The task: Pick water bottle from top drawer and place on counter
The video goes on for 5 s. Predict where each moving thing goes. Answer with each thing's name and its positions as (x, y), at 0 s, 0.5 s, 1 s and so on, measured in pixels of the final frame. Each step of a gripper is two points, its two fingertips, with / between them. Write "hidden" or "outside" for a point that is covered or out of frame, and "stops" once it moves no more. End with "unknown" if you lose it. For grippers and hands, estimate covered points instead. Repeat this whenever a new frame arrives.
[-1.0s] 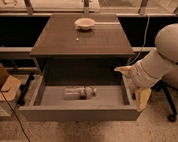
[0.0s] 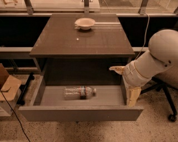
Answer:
clear plastic water bottle: (80, 92) (80, 92) (80, 92) (80, 92) (80, 92) (80, 92) (80, 92) (79, 92) (79, 91) (81, 91) (84, 88)
robot gripper with yellow fingers: (109, 69)/(129, 107) (108, 68)/(126, 106) (104, 66)/(119, 104) (98, 66)/(110, 102) (93, 66)/(101, 99) (88, 66)/(94, 97) (86, 70)/(91, 99) (85, 75)/(88, 99) (82, 84)/(84, 97) (84, 84)/(85, 96) (86, 82)/(90, 94)

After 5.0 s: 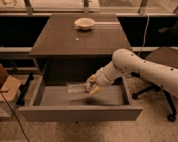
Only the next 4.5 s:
clear plastic water bottle: (84, 88) (90, 76) (92, 66) (93, 57) (92, 48) (89, 40) (86, 31) (86, 32) (86, 33) (86, 35)
robot gripper with yellow fingers: (86, 82)/(90, 94) (93, 69)/(98, 83) (96, 58)/(101, 73) (98, 49)/(102, 64) (97, 40)/(100, 56) (94, 33)/(96, 47) (92, 26)/(93, 39) (90, 26)/(92, 39) (89, 27)/(90, 39) (90, 19)/(92, 44)

